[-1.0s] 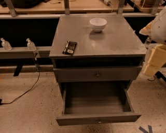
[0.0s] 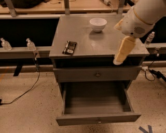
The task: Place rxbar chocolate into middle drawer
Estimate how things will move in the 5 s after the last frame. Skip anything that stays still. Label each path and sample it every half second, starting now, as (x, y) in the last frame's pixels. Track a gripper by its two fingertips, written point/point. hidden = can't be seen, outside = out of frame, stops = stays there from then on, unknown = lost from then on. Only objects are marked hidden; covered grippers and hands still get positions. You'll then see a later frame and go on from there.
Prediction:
black rxbar chocolate bar: (70, 48) (70, 48) (70, 48) (70, 48) (70, 48) (70, 48) (69, 48) (69, 47) (68, 43) (78, 49) (91, 62)
robot gripper with yellow fingers: (116, 63)/(114, 27) (94, 57)/(96, 27) (72, 51)/(78, 27) (70, 54)/(76, 31) (66, 56)/(72, 34) (66, 57)/(72, 37) (66, 57)/(70, 42) (66, 52)/(69, 43) (66, 48)/(68, 37) (77, 55)/(77, 43) (90, 68)/(89, 56)

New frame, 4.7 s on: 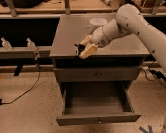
black rxbar chocolate bar: (81, 51) (95, 67) (102, 80) (104, 88) (102, 89) (99, 95) (97, 96) (95, 97) (94, 98) (94, 99) (96, 98)
robot gripper with yellow fingers: (81, 57)/(80, 45) (94, 73)/(93, 62) (100, 86)/(100, 75) (101, 94)/(103, 82) (100, 95)/(101, 83) (96, 102)/(98, 88) (94, 102)/(95, 90) (92, 102)/(93, 91) (91, 103)/(93, 92) (91, 104)/(94, 93) (92, 102)/(95, 92)

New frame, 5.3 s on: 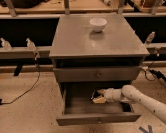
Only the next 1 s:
black rxbar chocolate bar: (97, 96) (100, 96) (101, 104)
robot gripper with yellow fingers: (93, 101)/(97, 91) (95, 99)/(101, 88) (95, 105)/(105, 85)

